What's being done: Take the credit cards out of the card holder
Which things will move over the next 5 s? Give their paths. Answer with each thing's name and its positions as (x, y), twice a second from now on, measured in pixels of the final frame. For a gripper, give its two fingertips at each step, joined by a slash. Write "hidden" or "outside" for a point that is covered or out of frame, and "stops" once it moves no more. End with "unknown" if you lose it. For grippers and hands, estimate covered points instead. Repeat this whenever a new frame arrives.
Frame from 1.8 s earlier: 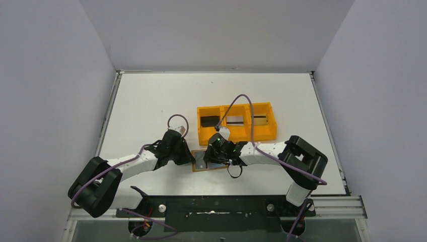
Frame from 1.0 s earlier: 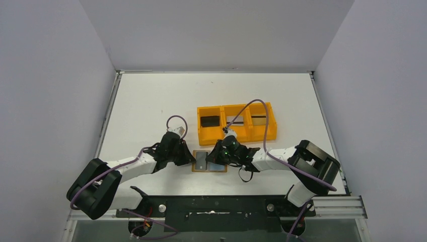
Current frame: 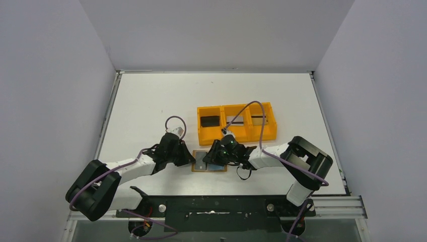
black credit card: (202, 160) (202, 161) (202, 161) (202, 162) (202, 162) (203, 163) (207, 163) (210, 163) (210, 163) (210, 162) (215, 161)
robot's right gripper: (203, 161)/(206, 162) (204, 161)/(207, 162) (204, 162)/(209, 163) (204, 162)/(206, 163) (206, 163)/(206, 163) (207, 163)/(207, 163) (212, 164)/(212, 164) (215, 164)/(216, 165) (209, 161)/(212, 163) (211, 160)/(211, 160) (217, 158)/(217, 158)

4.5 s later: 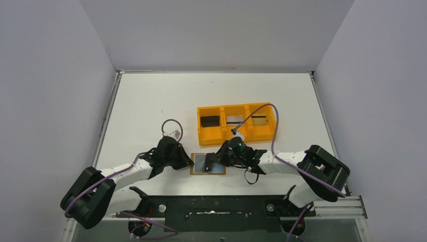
black credit card: (210, 162) (215, 160) (219, 141) hidden hidden hidden hidden hidden hidden (210, 120) (210, 120)
robot's left gripper: (194, 163)/(194, 163) (192, 164)/(194, 163) (183, 162)/(191, 159) (161, 144)/(176, 138) (148, 141)/(165, 135) (144, 142)/(161, 135) stops
robot's right gripper: (212, 159)/(212, 159) (217, 158)/(217, 158) (220, 141)/(220, 141) (217, 126)/(217, 126) (210, 121)/(210, 121) (209, 123)/(209, 123) (210, 118)/(210, 118) (211, 121)/(212, 117) (209, 118)/(213, 112) (201, 142)/(209, 141) (197, 163)/(205, 162)

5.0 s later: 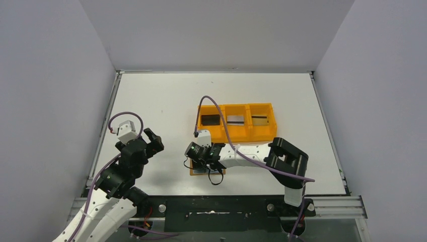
robot's left gripper: (143, 145)/(159, 137) (143, 145)/(160, 137) (146, 146)/(162, 138) (171, 150)/(185, 145) (191, 159)/(199, 156) (199, 162)/(204, 160) (205, 159)/(210, 157) (209, 160)/(214, 158) (198, 161)/(204, 158) (199, 163)/(206, 159) (203, 164)/(205, 163)
robot's right gripper: (197, 163)/(205, 162) (199, 162)/(200, 162) (200, 161)/(200, 161) (200, 160)/(200, 160) (201, 160)/(201, 160) (201, 160)/(202, 161) (212, 153)/(216, 155) (225, 150)/(228, 151) (210, 156)/(211, 156) (212, 162)/(213, 162) (213, 161)/(213, 162)

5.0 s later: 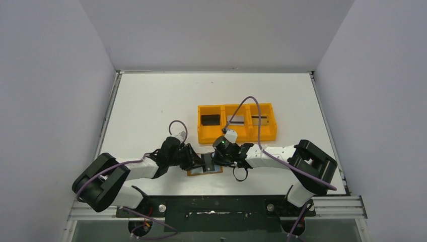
black credit card: (208, 162) (207, 162) (207, 162) (190, 154) (188, 150) (189, 144) (193, 144) (199, 146) (205, 140) (212, 135) hidden
robot's left gripper: (203, 164)/(205, 163) (203, 165)/(204, 165) (205, 165)/(205, 165) (188, 155)/(188, 155) (187, 154)/(187, 154) (187, 147)/(187, 147) (192, 149)/(192, 149) (197, 150)/(197, 150) (195, 152)/(197, 151) (171, 135)/(184, 133) (148, 134)/(165, 130)
robot's right gripper: (213, 161)/(213, 162) (213, 161)/(213, 161) (213, 161)/(213, 161) (213, 161)/(214, 161) (212, 155)/(221, 157) (212, 145)/(225, 146) (205, 143)/(214, 142) (200, 146)/(201, 145) (200, 145)/(200, 145) (211, 134)/(211, 134) (215, 129)/(215, 129)

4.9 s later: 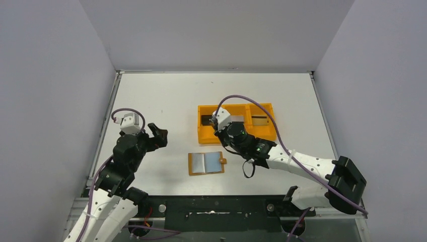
robot's right gripper: (216, 130)/(216, 130) (208, 122)/(208, 122) (209, 123)/(209, 123) (211, 118)/(211, 117) (211, 119)/(211, 117) (211, 120)/(211, 120) (212, 116)/(212, 116) (213, 120)/(213, 117) (213, 120)/(213, 116) (213, 115)/(224, 106) (216, 156)/(229, 155)

